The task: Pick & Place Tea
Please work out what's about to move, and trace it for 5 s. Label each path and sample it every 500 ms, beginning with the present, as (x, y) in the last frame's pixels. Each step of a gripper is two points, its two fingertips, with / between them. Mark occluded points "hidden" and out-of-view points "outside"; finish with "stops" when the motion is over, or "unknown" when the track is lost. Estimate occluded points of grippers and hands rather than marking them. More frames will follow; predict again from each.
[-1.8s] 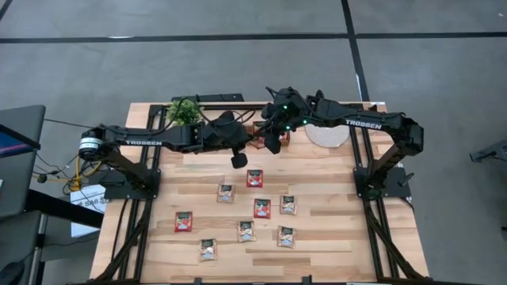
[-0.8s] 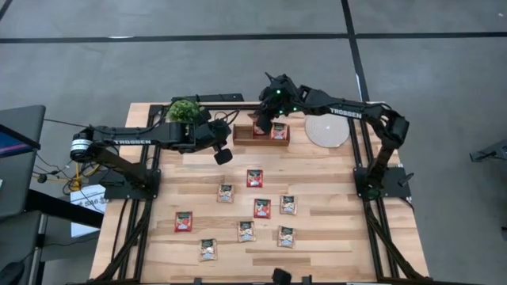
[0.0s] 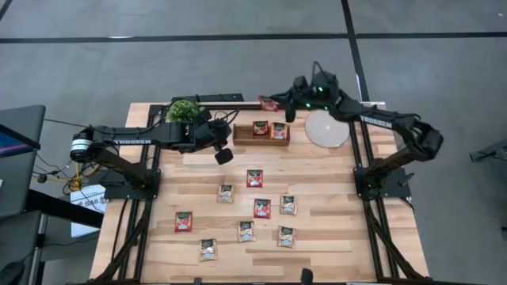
red tea packet: (269, 104) (262, 116) (260, 124) (261, 123) (260, 125) stops
robot's right gripper: (270, 99)/(270, 99) (264, 112)/(264, 112) (262, 118)/(262, 118) (263, 117)/(263, 117) (263, 117)/(263, 117) (263, 118)/(265, 116) (262, 119)/(263, 117) (265, 114)/(266, 110) (263, 120)/(264, 117) stops

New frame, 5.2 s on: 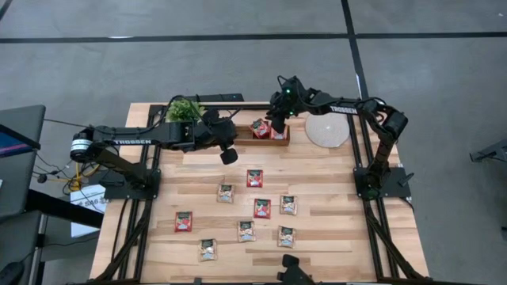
red tea packet: (260, 128) (260, 128) (260, 128) (260, 128) (260, 129) (260, 129) (260, 129) (260, 129) (260, 126) (255, 121) (258, 113)
robot's right gripper: (265, 118)/(266, 115) (262, 117)/(263, 114) (255, 103)/(256, 100) (264, 115)/(264, 113) (261, 121)/(262, 118) (262, 121)/(263, 118) (261, 124)/(261, 121) (259, 125)/(259, 123) (260, 124)/(260, 124) (254, 117)/(254, 117) (257, 113)/(257, 113)

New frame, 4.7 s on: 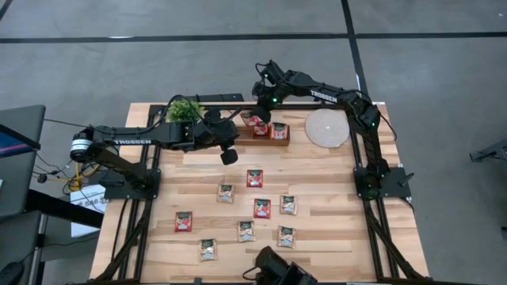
red tea packet: (252, 119) (262, 109) (264, 115) (261, 123) (260, 126) stops
robot's left gripper: (238, 130)/(240, 134) (238, 131)/(239, 135) (239, 130)/(240, 134) (240, 130)/(242, 134) (240, 130)/(242, 134) (240, 130)/(242, 134) (240, 130)/(242, 134) (240, 130)/(242, 134) (238, 140)/(239, 144) (226, 152)/(228, 155) (218, 150)/(220, 153)
robot's right gripper: (251, 115)/(251, 115) (263, 105)/(263, 105) (266, 113)/(266, 113) (267, 118)/(267, 118) (262, 123)/(262, 123) (264, 123)/(264, 123) (264, 123)/(264, 123) (262, 122)/(264, 119) (273, 156)/(272, 152) (262, 168)/(262, 164) (262, 175)/(262, 171)

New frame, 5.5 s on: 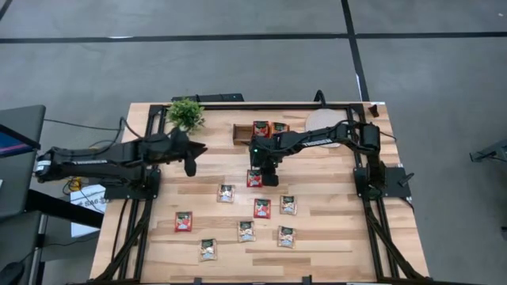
red tea packet: (254, 178) (253, 180) (254, 177) (253, 162) (253, 147) (260, 134) stops
robot's right gripper: (261, 175)/(261, 171) (261, 175)/(261, 171) (262, 173)/(262, 172) (265, 168)/(265, 168) (261, 142)/(261, 142) (267, 126)/(267, 126) (269, 123)/(269, 123) (269, 128)/(269, 128) (268, 129)/(268, 129) (265, 124)/(265, 124) (268, 126)/(268, 126)

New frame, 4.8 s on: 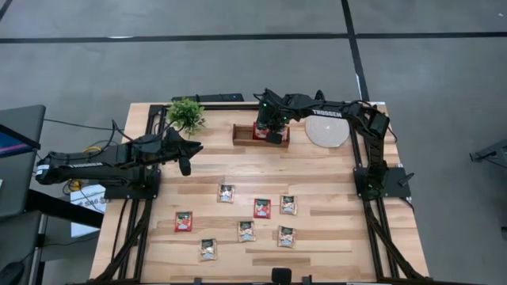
red tea packet: (262, 208) (262, 208) (262, 208) (262, 208) (262, 208) (262, 208) (262, 208) (263, 208) (265, 208) hidden (260, 133)
robot's right gripper: (269, 126)/(269, 126) (268, 128)/(268, 127) (267, 127)/(268, 121) (272, 180)/(271, 175) (269, 195)/(269, 191) (265, 201)/(264, 196) (265, 202)/(265, 198) (266, 202)/(265, 199) (266, 200)/(266, 200) (263, 178)/(263, 178) (263, 133)/(263, 133)

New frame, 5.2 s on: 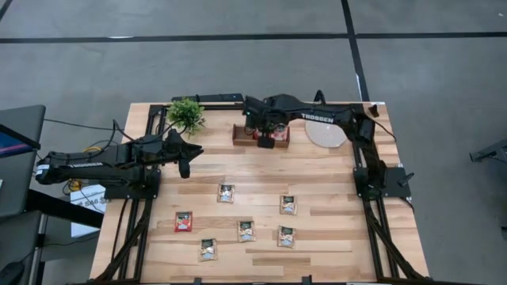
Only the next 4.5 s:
robot's left gripper: (202, 147)/(204, 150) (202, 146)/(204, 149) (202, 145)/(203, 148) (202, 145)/(203, 148) (202, 145)/(203, 148) (202, 146)/(203, 149) (204, 164)/(204, 167) (203, 171)/(203, 173) (195, 185)/(196, 187) (180, 204)/(180, 207)
robot's right gripper: (264, 128)/(264, 128) (265, 124)/(265, 124) (264, 127)/(264, 127) (264, 126)/(264, 126) (263, 127)/(263, 124) (270, 141)/(270, 138) (276, 169)/(275, 167) (298, 175)/(298, 175) (306, 174)/(306, 174) (305, 177)/(305, 177)

